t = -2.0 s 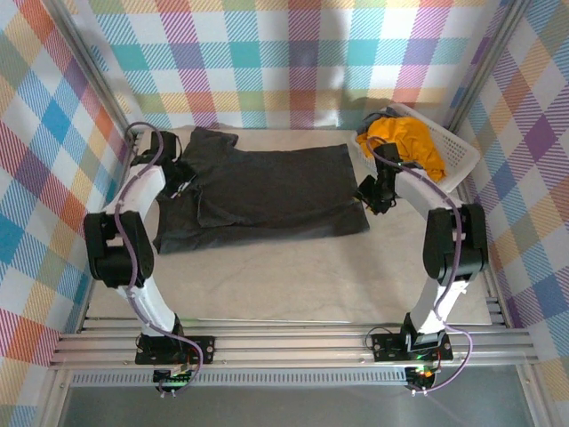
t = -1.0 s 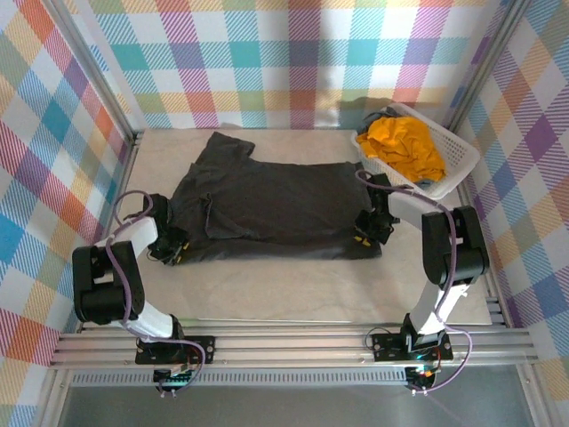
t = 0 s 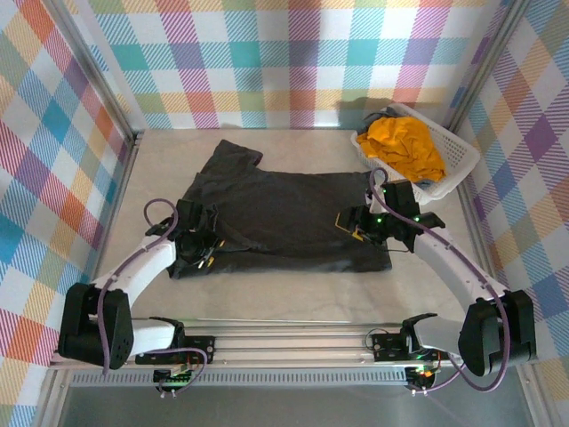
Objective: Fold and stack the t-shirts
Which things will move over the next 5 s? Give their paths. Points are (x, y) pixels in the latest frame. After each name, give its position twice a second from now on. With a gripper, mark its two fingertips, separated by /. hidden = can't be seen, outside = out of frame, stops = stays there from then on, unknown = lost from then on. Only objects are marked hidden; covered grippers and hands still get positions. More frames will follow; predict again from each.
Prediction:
dark grey t-shirt: (276, 218) (276, 218) (276, 218) (276, 218) (276, 218) (276, 218) (276, 218) (275, 218) (271, 217) (271, 217) (269, 228)
robot's left gripper: (212, 257)/(220, 245) (216, 253)/(220, 246) (224, 239)/(224, 238) (244, 221)/(244, 221) (255, 221)/(255, 221) (257, 213)/(257, 213) (220, 219)/(232, 213) (185, 262)/(190, 255) (177, 254)/(184, 244) (200, 248)/(205, 243) (196, 259)/(201, 254)
robot's right gripper: (337, 223)/(348, 230) (336, 221)/(347, 228) (329, 214)/(338, 221) (328, 211)/(336, 218) (328, 212)/(336, 218) (328, 214)/(337, 220) (346, 237)/(355, 244) (365, 254)/(371, 260) (370, 251)/(377, 257) (362, 243)/(367, 247) (355, 249)/(360, 253)

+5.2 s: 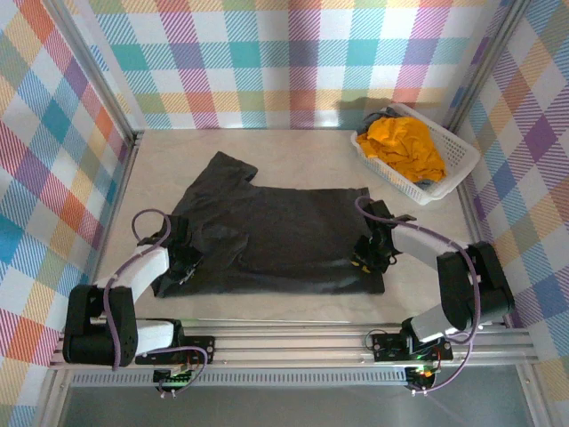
dark grey t-shirt: (267, 236) (265, 248) (265, 248) (265, 248) (265, 248) (265, 248) (265, 248) (265, 247) (266, 249) (268, 255) (268, 260)
robot's left gripper: (192, 273)/(196, 267) (184, 278)/(192, 269) (195, 178)/(205, 171) (210, 154)/(220, 148) (219, 160)/(229, 155) (225, 162)/(226, 162) (226, 156)/(227, 156) (226, 148)/(226, 148) (220, 155)/(220, 155) (189, 196)/(189, 196) (162, 237)/(162, 237)
robot's right gripper: (357, 264)/(363, 267) (362, 269)/(374, 277) (349, 203)/(361, 210) (346, 186)/(356, 194) (344, 184)/(354, 192) (352, 188)/(362, 196) (366, 200)/(375, 208) (370, 201)/(375, 205) (366, 197)/(366, 197) (373, 208)/(373, 208) (379, 227)/(379, 227)

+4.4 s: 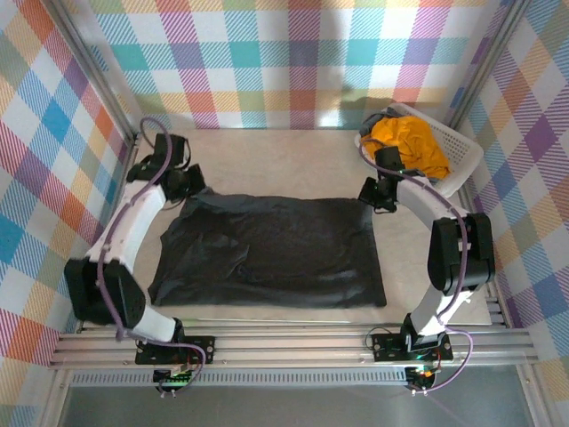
dark grey t-shirt: (269, 254) (268, 259) (267, 265) stops
robot's left gripper: (195, 185)/(195, 185) (165, 230)/(165, 230) (155, 255)/(156, 255) (161, 267)/(161, 267) (160, 268)/(160, 268) (164, 279)/(164, 278) (159, 274)/(159, 274) (165, 281)/(166, 280) (159, 276)/(167, 264) (170, 234)/(177, 225) (174, 227)/(180, 222)
robot's right gripper: (370, 200)/(370, 200) (379, 224)/(379, 224) (375, 243)/(375, 244) (378, 247)/(378, 247) (380, 250)/(380, 250) (383, 254)/(383, 254) (381, 256)/(384, 258) (373, 250)/(380, 254) (364, 251)/(369, 254) (371, 267)/(373, 268) (371, 267)/(373, 268)

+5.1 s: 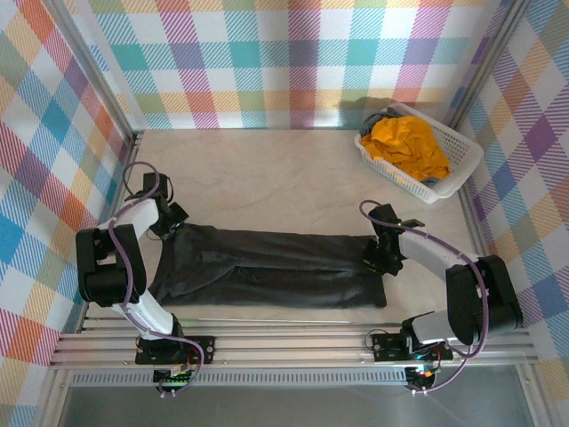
dark grey t-shirt: (266, 268) (266, 268) (266, 269) (266, 269) (266, 269) (266, 269) (266, 269) (266, 269) (266, 269) (281, 258) (291, 251)
robot's left gripper: (177, 228)/(178, 227) (164, 234)/(165, 233) (181, 235)/(189, 229) (196, 259)/(204, 253) (203, 260)/(209, 255) (203, 258)/(204, 258) (218, 281)/(218, 281) (218, 297)/(222, 292) (196, 252)/(201, 244) (214, 249)/(220, 243) (231, 227)/(238, 220)
robot's right gripper: (371, 267)/(373, 268) (371, 267)/(373, 268) (369, 251)/(380, 255) (355, 239)/(366, 243) (352, 241)/(362, 244) (342, 238)/(350, 240) (342, 235)/(349, 238) (339, 239)/(348, 243) (344, 246)/(350, 250) (364, 239)/(369, 243) (377, 216)/(383, 222)

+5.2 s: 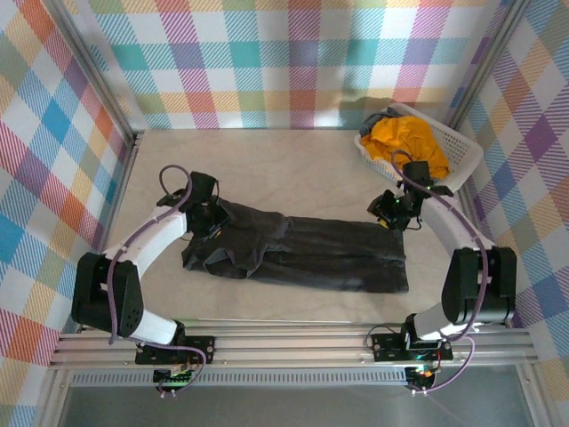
robot's left gripper: (218, 231)/(225, 223) (199, 264)/(212, 252) (202, 273)/(205, 271) (218, 261)/(230, 252) (238, 272)/(248, 263) (250, 269)/(251, 269) (256, 272)/(257, 272) (260, 275)/(262, 274) (202, 237)/(211, 222) (204, 205)/(213, 195) (213, 199)/(214, 198)
robot's right gripper: (370, 213)/(378, 219) (356, 225)/(364, 232) (353, 226)/(362, 232) (349, 226)/(358, 232) (331, 223)/(340, 232) (331, 225)/(339, 233) (331, 225)/(339, 233) (331, 226)/(340, 235) (337, 234)/(345, 241) (358, 232)/(364, 240) (361, 237)/(367, 244)

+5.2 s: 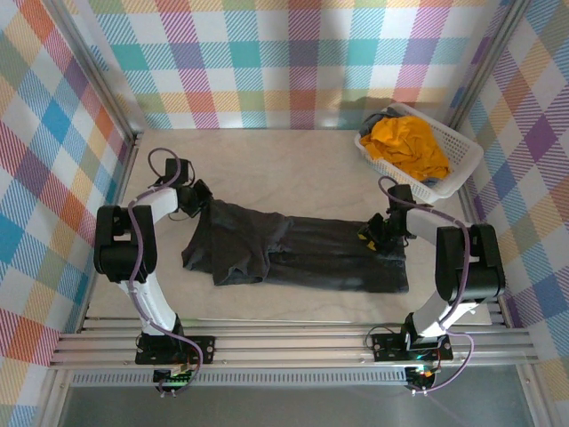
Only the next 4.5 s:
robot's left gripper: (208, 200)/(208, 200) (194, 207)/(194, 207) (188, 210)/(193, 205) (201, 240)/(208, 233) (207, 245)/(213, 240) (210, 242)/(210, 241) (204, 235)/(204, 235) (202, 220)/(202, 220) (199, 217)/(200, 217) (186, 215)/(201, 207)
robot's right gripper: (362, 237)/(368, 243) (363, 237)/(369, 243) (360, 231)/(370, 239) (330, 218)/(340, 225) (320, 217)/(328, 224) (320, 215)/(328, 222) (320, 215)/(328, 222) (320, 216)/(328, 223) stops

